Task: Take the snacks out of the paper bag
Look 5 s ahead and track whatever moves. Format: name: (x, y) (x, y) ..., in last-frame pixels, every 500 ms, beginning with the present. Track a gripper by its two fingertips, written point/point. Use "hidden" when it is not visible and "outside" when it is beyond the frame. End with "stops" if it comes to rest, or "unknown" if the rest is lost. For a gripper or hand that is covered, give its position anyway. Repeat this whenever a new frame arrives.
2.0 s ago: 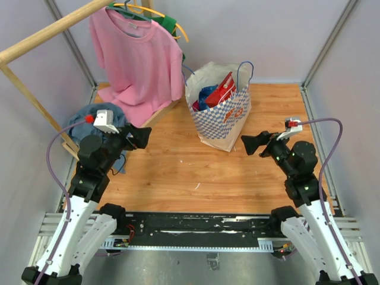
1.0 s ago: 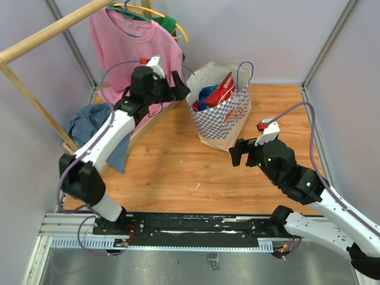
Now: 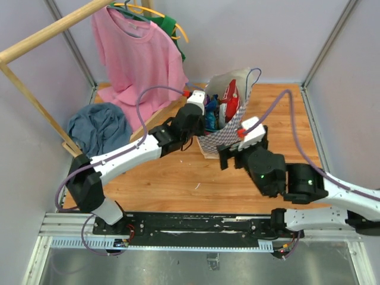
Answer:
blue checkered paper bag: (224, 115) (221, 120) (221, 121) (220, 122) (220, 123) (220, 123) (220, 123) stops
red and white Chuba chips bag: (229, 107) (228, 110) (225, 110) (224, 111) (223, 111) (225, 110) (224, 111) (223, 112) (222, 113) (219, 107) (215, 99)
blue snack bag: (211, 114) (209, 117) (208, 118) (207, 119) (208, 119) (208, 119) (208, 119) (206, 121) (205, 121) stops
robot's left gripper: (204, 121)/(204, 121) (202, 126)/(202, 126) (201, 126)/(201, 126) (202, 129)/(202, 129) (202, 128)/(202, 128) (203, 127)/(203, 127) (203, 127)/(203, 127) (202, 130)/(202, 130) (199, 131)/(199, 131) stops
robot's right gripper: (219, 144)/(245, 133) (222, 76)/(249, 73) (210, 98)/(232, 96) (221, 101)/(241, 99) (216, 100)/(234, 96) (218, 78)/(241, 73) (210, 92)/(228, 87) (218, 104)/(235, 101) (219, 107)/(232, 104) (223, 106)/(224, 106) (214, 93)/(214, 93)

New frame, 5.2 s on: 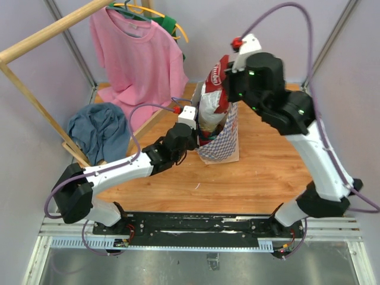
blue checkered paper bag: (217, 125) (212, 122) (208, 119) stops
red and white Chuba chips bag: (214, 96) (265, 98) (305, 106) (281, 116) (282, 100) (292, 85) (293, 85) (289, 102) (282, 127) (289, 128) (296, 130)
blue snack bag: (205, 125) (202, 122) (198, 119) stops
robot's left gripper: (198, 130)/(198, 130) (191, 129)/(191, 129) (185, 128)/(185, 128) (185, 129)/(185, 129) (186, 130)/(186, 130) (186, 130)/(186, 130) (186, 131)/(186, 131) stops
robot's right gripper: (224, 83)/(224, 82) (287, 73)/(287, 73) (330, 82)/(331, 82) (290, 97)/(290, 97) (292, 85)/(293, 85) (312, 55)/(312, 55) (307, 73)/(307, 74) (303, 85)/(303, 86) (293, 131)/(293, 131) (287, 161)/(287, 161) (297, 145)/(297, 145)

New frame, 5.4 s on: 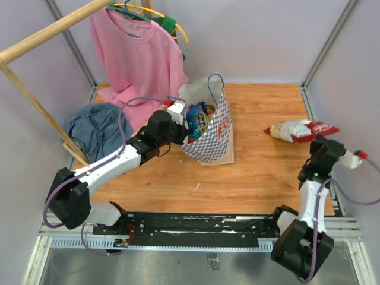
blue checkered paper bag: (208, 121) (209, 122) (209, 122) (209, 122) (210, 122) (211, 122) (211, 122) (212, 122) (211, 122) (208, 125) (203, 131)
red and white Chuba chips bag: (301, 131) (319, 135) (283, 114) (292, 114) (293, 110) (295, 97) (298, 107) (300, 123) (292, 124) stops
blue snack bag: (198, 120) (199, 120) (199, 120) (199, 120) (201, 120) (202, 120) (202, 121) (202, 121) (202, 120) (199, 123) (192, 128)
robot's left gripper: (189, 132)/(189, 132) (191, 132)/(191, 132) (190, 133)/(190, 133) (192, 133)/(192, 133) (193, 134)/(193, 134) (196, 137)/(196, 137) (197, 138)/(197, 138) (197, 138)/(197, 138) (197, 138)/(197, 138) (191, 131)/(191, 131) (177, 128)/(177, 128)
robot's right gripper: (320, 136)/(320, 136) (336, 109)/(336, 109) (306, 106)/(306, 106) (310, 93)/(310, 94) (309, 90)/(309, 90) (310, 85)/(311, 85) (322, 86)/(322, 86) (309, 68)/(317, 85) (301, 52)/(315, 68) (291, 62)/(317, 69) (244, 115)/(267, 109)

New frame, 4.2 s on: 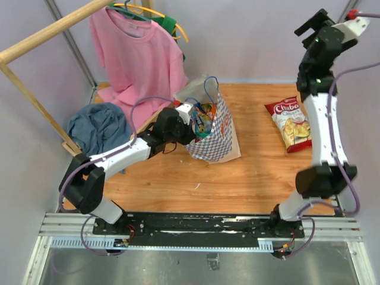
blue checkered paper bag: (211, 122) (205, 128) (200, 134) (195, 139) (195, 135) (199, 141) (209, 145) (208, 151) (206, 154) stops
blue snack bag: (202, 121) (196, 125) (190, 130) (184, 135) (184, 134) (200, 134) hidden hidden (207, 152) (200, 157) (198, 159)
robot's left gripper: (195, 136)/(195, 136) (186, 130)/(186, 130) (170, 125)/(170, 125) (162, 125)/(162, 125) (172, 128)/(172, 128) (189, 133)/(189, 133) (203, 132)/(203, 132) (208, 120)/(208, 120) (191, 129)/(191, 129) (189, 136)/(189, 136) (190, 136)/(190, 136)
robot's right gripper: (309, 21)/(329, 39) (262, 109)/(284, 110) (227, 117)/(251, 103) (168, 120)/(189, 101) (193, 148)/(211, 134) (215, 161)/(233, 150) (210, 171)/(228, 165) (187, 166)/(206, 163) (177, 179)/(196, 168) (199, 167)/(217, 157) (196, 171)/(205, 164)

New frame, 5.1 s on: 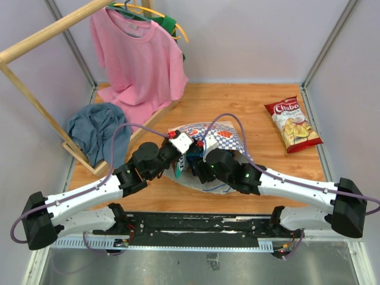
blue checkered paper bag: (207, 157) (208, 156) (207, 156) (209, 157) (208, 157) (211, 159) (214, 157) (212, 158) (203, 151) (187, 142) (185, 141)
blue snack bag: (197, 159) (199, 159) (200, 159) (200, 160) (201, 160) (208, 167) (217, 164) (213, 135) (232, 108) (260, 154) (263, 151)
robot's left gripper: (190, 136)/(190, 136) (190, 136)/(190, 136) (190, 135)/(190, 135) (189, 135)/(189, 135) (188, 135)/(188, 135) (187, 135)/(187, 135) (189, 137)/(189, 137) (183, 135)/(183, 135) (169, 133)/(169, 133) (149, 131)/(149, 131) (149, 131)/(149, 131)
robot's right gripper: (196, 171)/(205, 164) (203, 170)/(213, 165) (209, 170)/(221, 164) (213, 173)/(218, 171) (216, 172)/(216, 172) (218, 160)/(219, 160) (219, 148)/(219, 148) (209, 102)/(209, 102) (248, 40)/(249, 40) (295, 21)/(296, 21) (251, 103)/(276, 100)

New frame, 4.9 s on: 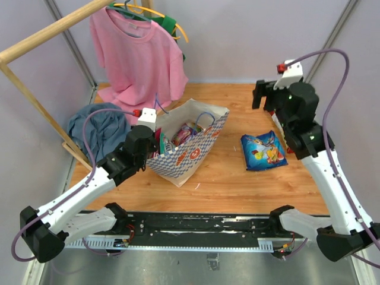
blue checkered paper bag: (185, 141) (185, 139) (184, 138) (184, 138) (183, 138) (184, 139) (185, 140) (176, 145) (166, 152) (156, 151) (159, 146)
blue snack bag: (263, 151) (263, 151) (263, 151) (263, 151) (263, 150) (257, 127) (247, 108) (244, 108) stops
robot's left gripper: (148, 131)/(148, 131) (153, 132)/(153, 132) (157, 134)/(157, 134) (158, 134)/(158, 134) (156, 134)/(156, 134) (156, 134)/(156, 134) (157, 134)/(157, 134) (156, 136)/(156, 136) (150, 121)/(150, 121) (130, 105)/(130, 105) (137, 126)/(137, 126)
robot's right gripper: (255, 90)/(278, 87) (253, 157)/(275, 163) (242, 148)/(263, 149) (242, 154)/(259, 147) (252, 151)/(255, 150) (251, 122)/(254, 121) (241, 99)/(245, 98) (230, 103)/(248, 97) (242, 66)/(267, 64) (210, 109)/(230, 95) (171, 166)/(185, 152)

